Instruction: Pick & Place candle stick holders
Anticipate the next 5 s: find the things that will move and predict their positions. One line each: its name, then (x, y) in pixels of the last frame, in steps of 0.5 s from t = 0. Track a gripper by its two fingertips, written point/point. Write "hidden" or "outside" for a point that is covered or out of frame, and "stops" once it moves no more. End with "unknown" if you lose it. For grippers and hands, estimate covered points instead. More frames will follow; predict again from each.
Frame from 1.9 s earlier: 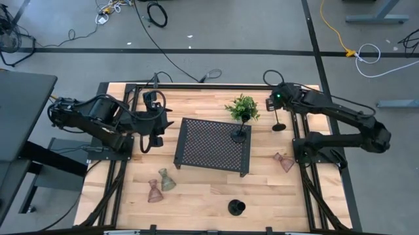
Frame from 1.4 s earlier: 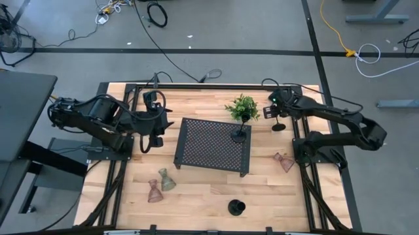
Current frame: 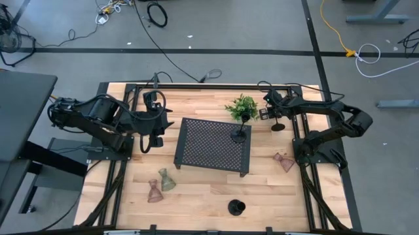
medium black candlestick holder: (277, 116) (278, 116) (276, 108) (275, 102) (271, 102) (269, 110) (264, 128) (258, 142) (249, 148) (244, 148) (240, 145)
robot's right gripper: (272, 113)/(276, 112) (273, 113)/(274, 113) (271, 105)/(271, 105) (270, 98)/(271, 98) (264, 98)/(264, 98) (262, 108)/(262, 108) (258, 124)/(258, 124) (252, 138)/(252, 138) (243, 146)/(243, 146) (238, 145)/(238, 145) (233, 138)/(233, 138)

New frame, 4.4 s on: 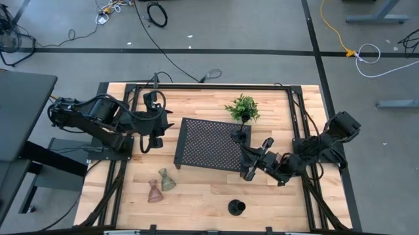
medium black candlestick holder: (244, 148) (241, 146) (238, 143) (234, 141) (235, 142) (237, 145) stops
robot's right gripper: (239, 145)/(239, 145) (233, 139)/(233, 139) (230, 136)/(230, 135) (229, 137)/(229, 137) (228, 137)/(229, 136) (230, 139)/(232, 135) (234, 142)/(240, 135) (244, 146)/(251, 138) (248, 157)/(254, 148) (250, 192)/(249, 180) (252, 219)/(249, 206)

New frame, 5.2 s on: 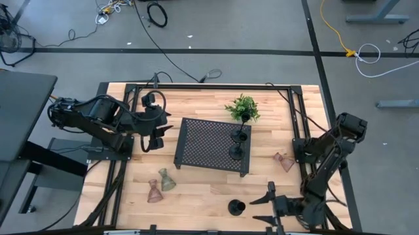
short black candlestick holder: (237, 208) (237, 208) (237, 208) (237, 208) (237, 208) (239, 203) (232, 187) (235, 177) (237, 167) (238, 162) (239, 159)
robot's right gripper: (251, 216)/(250, 203) (243, 213)/(243, 201) (236, 212)/(236, 201) (233, 207)/(233, 202) (233, 205)/(233, 205) (237, 201)/(237, 201) (229, 185)/(229, 185) (230, 167)/(230, 167) (234, 161)/(234, 161) (235, 155)/(235, 155) (235, 154)/(235, 153)

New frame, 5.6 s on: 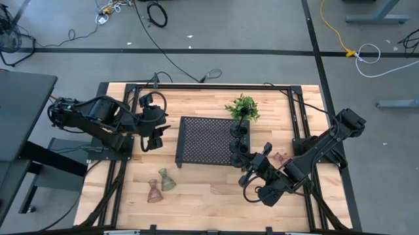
short black candlestick holder: (239, 156) (239, 154) (238, 151) (239, 151) (240, 153) (240, 153) (243, 153) (246, 152) (245, 149) (243, 146) (242, 146)
robot's right gripper: (236, 151)/(237, 150) (236, 148)/(236, 148) (235, 145)/(236, 145) (236, 145)/(236, 145) (236, 147)/(238, 145) (235, 149)/(240, 142) (238, 142)/(244, 136) (241, 138)/(241, 138) (236, 136)/(236, 136) (236, 130)/(236, 129) (234, 132)/(234, 131)

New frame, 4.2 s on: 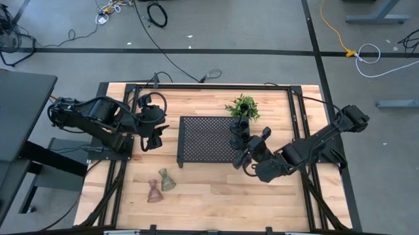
short black candlestick holder: (243, 146) (242, 146) (242, 144) (241, 141) (239, 138) (236, 139) (236, 142) (239, 146) (240, 148) (240, 150) (241, 152)
robot's right gripper: (234, 134)/(235, 133) (235, 130)/(236, 130) (233, 131)/(234, 130) (234, 124)/(234, 123) (233, 122)/(233, 121) (226, 124)/(226, 123) (225, 129)/(226, 129) (229, 135)/(229, 134) (231, 134)/(232, 133) (231, 134)/(234, 132) (230, 139)/(238, 132)

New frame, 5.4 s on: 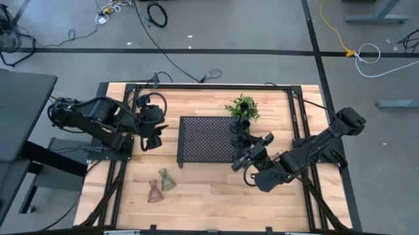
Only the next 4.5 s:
pink glass candle holder: (284, 162) (284, 162) (284, 162) (284, 162) (284, 162) (284, 162) hidden (287, 168) (290, 172) (290, 172)
robot's right gripper: (232, 139)/(241, 131) (237, 141)/(247, 133) (242, 150)/(251, 140) (245, 172)/(251, 160) (276, 168)/(281, 163) (286, 165)/(293, 160) (279, 164)/(287, 157) (279, 168)/(286, 161) stops

